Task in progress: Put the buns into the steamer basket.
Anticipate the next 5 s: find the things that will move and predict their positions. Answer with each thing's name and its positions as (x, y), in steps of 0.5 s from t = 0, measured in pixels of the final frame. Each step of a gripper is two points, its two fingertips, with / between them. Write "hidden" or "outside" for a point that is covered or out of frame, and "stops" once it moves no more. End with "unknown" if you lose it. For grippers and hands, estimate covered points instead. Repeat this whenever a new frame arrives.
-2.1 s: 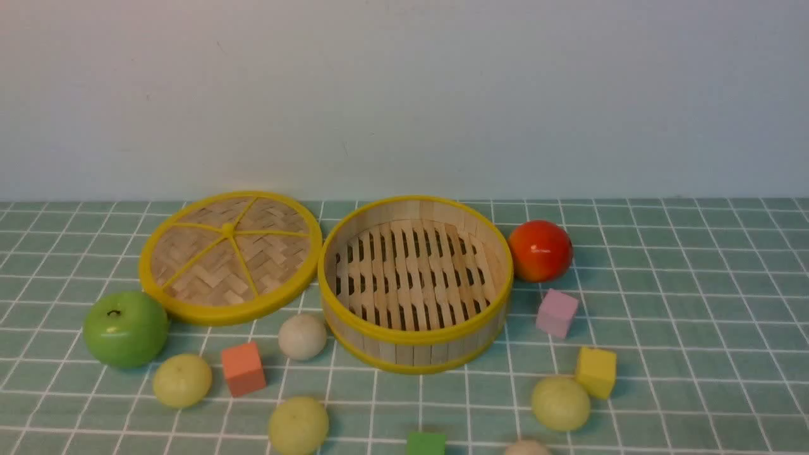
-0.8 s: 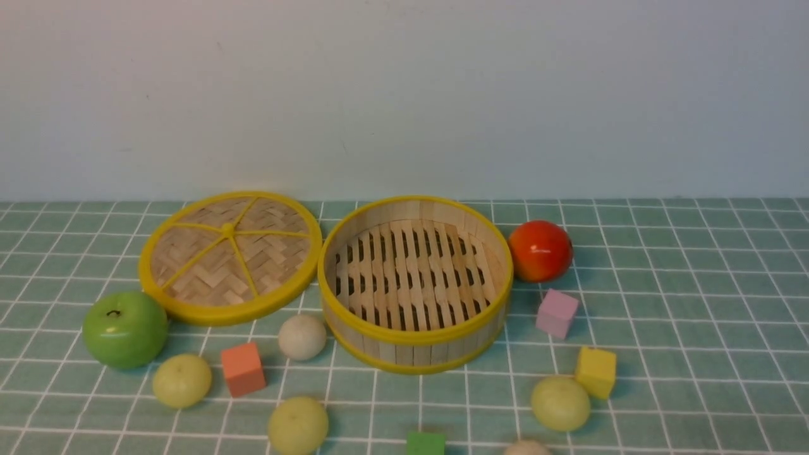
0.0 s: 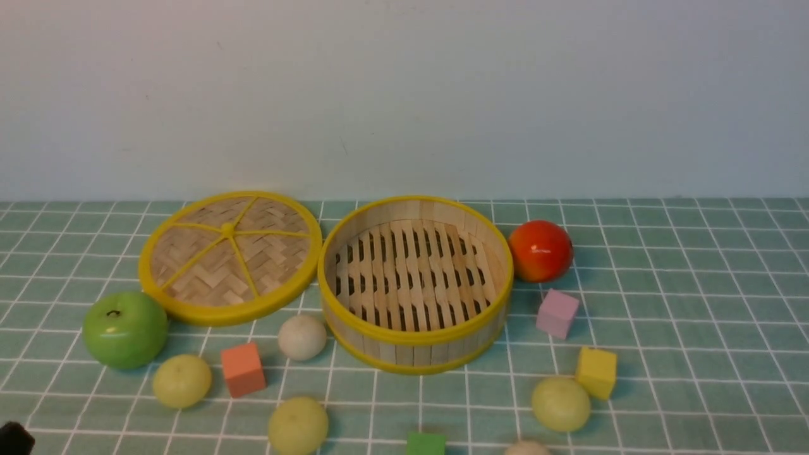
yellow bun: (183, 380) (183, 380) (183, 380) (183, 380) (183, 380) (183, 380) (190, 324) (229, 277) (364, 274) (362, 288) (362, 286)
robot's left gripper: outside/(14, 441) outside outside (77, 332)/(109, 321) (141, 367)/(170, 358) (169, 365)/(195, 358) (180, 367)/(181, 367) (236, 237)/(236, 237) (364, 271)/(365, 271) (342, 261)/(376, 262) (267, 272)/(298, 279)

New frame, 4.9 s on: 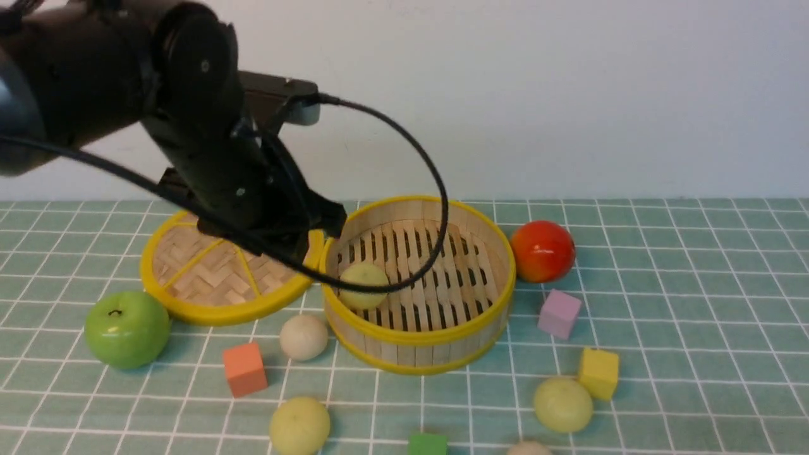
white bun: (302, 336) (302, 336) (301, 341) (300, 345) (298, 259) (355, 221) (386, 216) (386, 231) stops
robot's left gripper: (263, 249)/(299, 257) (286, 316)/(307, 324) (295, 322)/(316, 330) (300, 337)/(304, 338) (297, 245)/(298, 245) (369, 175)/(370, 175) (385, 205)/(386, 205) (388, 228)/(391, 228) (341, 205)/(388, 213) (252, 291)/(284, 295) (274, 362)/(293, 364)

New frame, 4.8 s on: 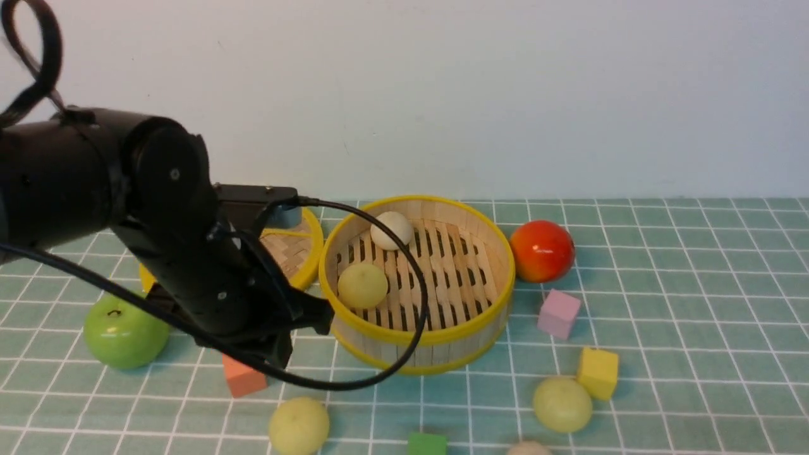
yellow bun: (298, 426) (298, 426) (298, 426) (298, 426) (298, 426) (300, 427) (328, 377) (387, 278) (414, 301) stops
robot's left gripper: (263, 354)/(283, 356) (278, 389)/(298, 390) (293, 409)/(319, 412) (273, 400)/(301, 402) (284, 395)/(311, 396) (286, 415)/(312, 417) (300, 401)/(300, 401) (399, 254)/(399, 254) (417, 298)/(424, 298) (319, 174)/(375, 173) (9, 334)/(27, 334)

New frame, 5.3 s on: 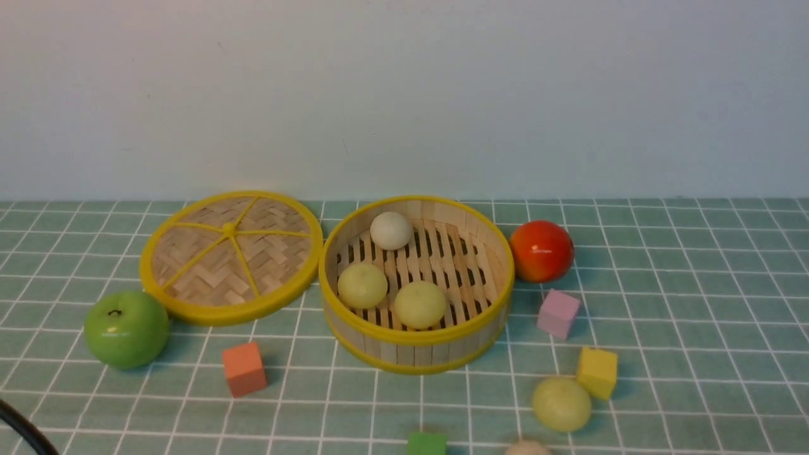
robot's right gripper: outside outside outside outside outside outside outside (680, 356)/(706, 356) (551, 374)/(574, 369) (544, 388)/(568, 385) (555, 403)/(558, 402)

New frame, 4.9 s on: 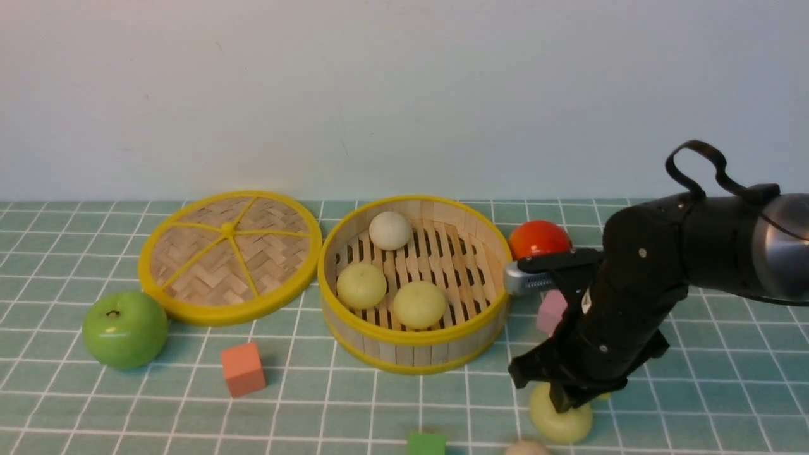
yellow bun: (561, 413) (521, 296) (474, 282) stops
white bun: (527, 454) (527, 454) (527, 454) (527, 454) (527, 454) (527, 454) (527, 454) (499, 377) (470, 299) (447, 237) (446, 235)
robot's right gripper: (551, 402)/(561, 400) (522, 287)/(524, 287) (474, 270)/(476, 270) (463, 255)/(494, 250) (535, 379)/(566, 371) (516, 445)/(543, 436) outside (502, 382)/(505, 381) (470, 195)/(472, 195) (445, 228)/(453, 227) (479, 195)/(521, 185)

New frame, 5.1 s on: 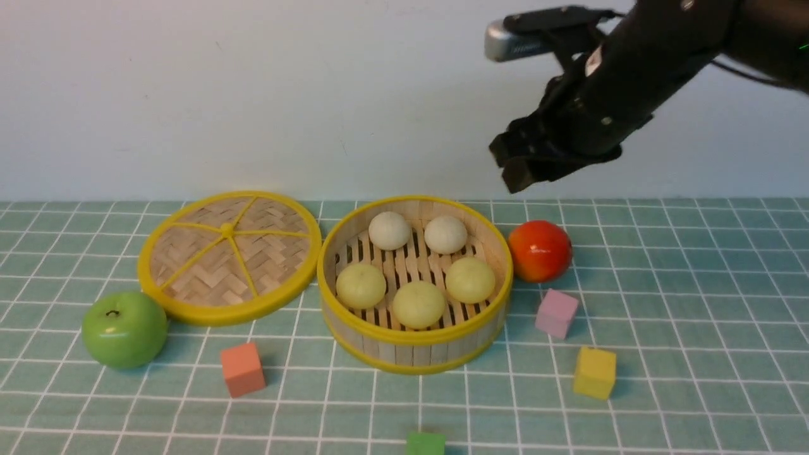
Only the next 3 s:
robot's right gripper: (505, 179)/(543, 170) (696, 282)/(696, 282) outside outside outside stops

